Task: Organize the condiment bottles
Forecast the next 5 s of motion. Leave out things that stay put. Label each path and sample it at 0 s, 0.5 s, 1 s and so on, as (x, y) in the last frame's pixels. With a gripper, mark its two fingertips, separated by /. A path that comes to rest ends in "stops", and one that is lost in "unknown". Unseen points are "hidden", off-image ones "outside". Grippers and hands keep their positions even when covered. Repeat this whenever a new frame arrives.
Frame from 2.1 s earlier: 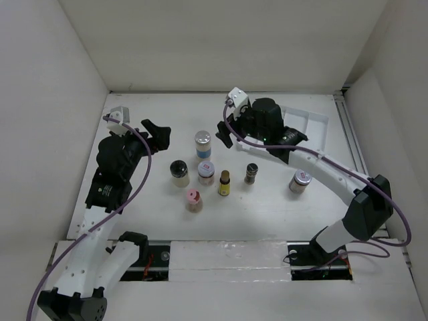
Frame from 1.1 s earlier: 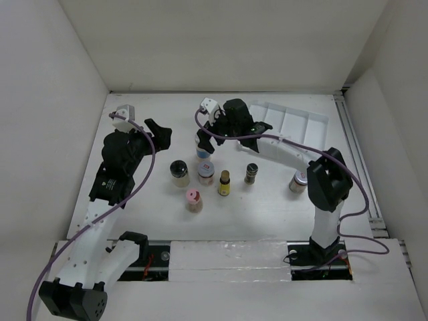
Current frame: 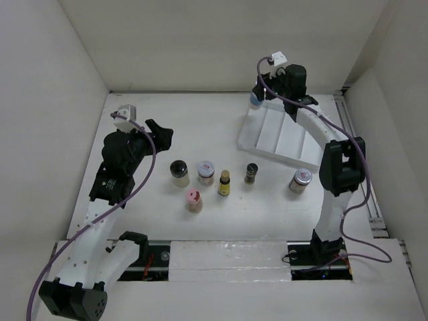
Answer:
blue-label bottle with silver lid: (257, 94) (258, 105) (260, 104) hidden (260, 104) stops
small yellow-label bottle: (224, 183) (224, 183) (224, 183) (224, 183) (224, 183) (225, 181) (237, 148) (252, 124) stops
robot's right gripper: (252, 89)/(265, 84) (253, 100)/(265, 96) (252, 97)/(271, 90) (220, 147)/(230, 134) (214, 179)/(223, 161) (218, 175)/(221, 169) (233, 113)/(240, 109) (248, 114)/(255, 111) (241, 119)/(256, 112) (220, 130)/(235, 116) (204, 183)/(214, 166)

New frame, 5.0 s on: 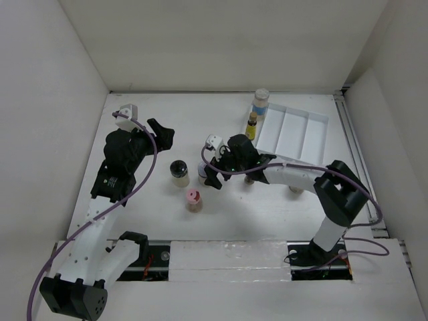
short jar with white lid: (206, 173) (207, 171) (228, 141) (266, 107) (280, 107) (277, 109) stops
short jar with white lid: (300, 181) (300, 181) (300, 181) (300, 181) (300, 181) (300, 181) (300, 181) (300, 181) (300, 181) (295, 180) (285, 160)
robot's right gripper: (204, 183)/(214, 166) (198, 175)/(205, 163) (208, 147)/(218, 135) (273, 95)/(288, 90) (273, 101)/(286, 99) (271, 105)/(284, 103) (272, 96)/(290, 93) (288, 135)/(303, 135) (290, 170)/(313, 172) (291, 178)/(307, 180) (271, 137)/(288, 136)

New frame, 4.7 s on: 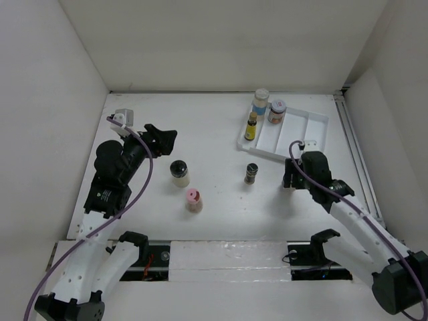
short jar with white lid: (292, 180) (280, 149) (273, 129) hidden (273, 130) stops
clear jar with black lid: (179, 173) (179, 173) (179, 173) (179, 173) (179, 173) (180, 173) (182, 169) (264, 106) (294, 103) (298, 116) hidden
robot's left gripper: (155, 131)/(175, 130) (157, 131)/(177, 130) (157, 132)/(177, 130) (157, 132)/(177, 131) (150, 130)/(159, 129) (139, 132)/(160, 128) (140, 132)/(161, 128) (141, 132)/(162, 128) (143, 132)/(163, 128) stops
robot's right gripper: (285, 177)/(302, 176) (263, 124)/(279, 122) (267, 125)/(281, 124) (266, 116)/(287, 114) (200, 156)/(212, 140) (175, 174)/(184, 156) (174, 175)/(181, 162) (256, 87)/(274, 81) (296, 112)/(311, 114) (293, 110)/(309, 111) (288, 104)/(290, 104)

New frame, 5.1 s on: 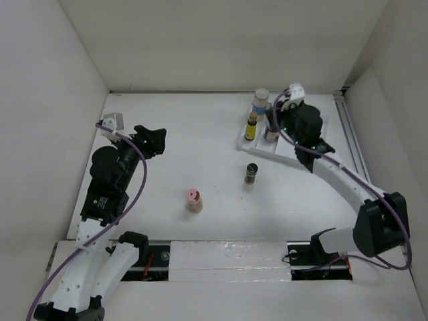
shaker with pink lid: (194, 201) (194, 201) (193, 197) (240, 138) (289, 123) (292, 142) stops
small dark spice bottle: (251, 174) hidden hidden (251, 174) (251, 174) (251, 174) (251, 174) (251, 174) (249, 174) (299, 105) (320, 120)
robot's left gripper: (145, 131)/(164, 129) (146, 131)/(163, 129) (145, 131)/(163, 129) (146, 132)/(164, 129) (148, 132)/(166, 130) (148, 132)/(166, 130) (148, 132)/(167, 130) (147, 132)/(167, 130) (147, 132)/(167, 130) (149, 132)/(170, 130) (152, 133)/(174, 131)
robot's right gripper: (266, 110)/(267, 110) (200, 199)/(206, 178) (189, 199)/(192, 186) (201, 151)/(207, 139) (287, 118)/(300, 118) (290, 137)/(302, 139) (284, 127)/(305, 129) (238, 173)/(256, 163) (244, 172)/(253, 168) (294, 96)/(307, 96) (324, 114)/(334, 117)

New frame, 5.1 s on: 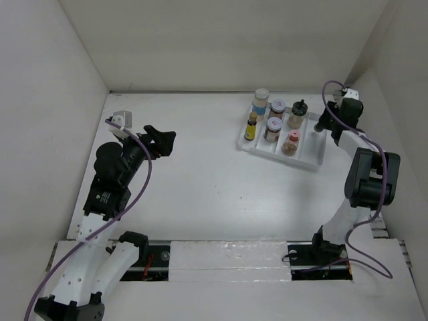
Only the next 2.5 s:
robot's right gripper: (321, 118)/(331, 120) (317, 118)/(326, 121) (314, 112)/(334, 118) (276, 83)/(301, 73) (200, 191)/(205, 180) (192, 193)/(198, 181)

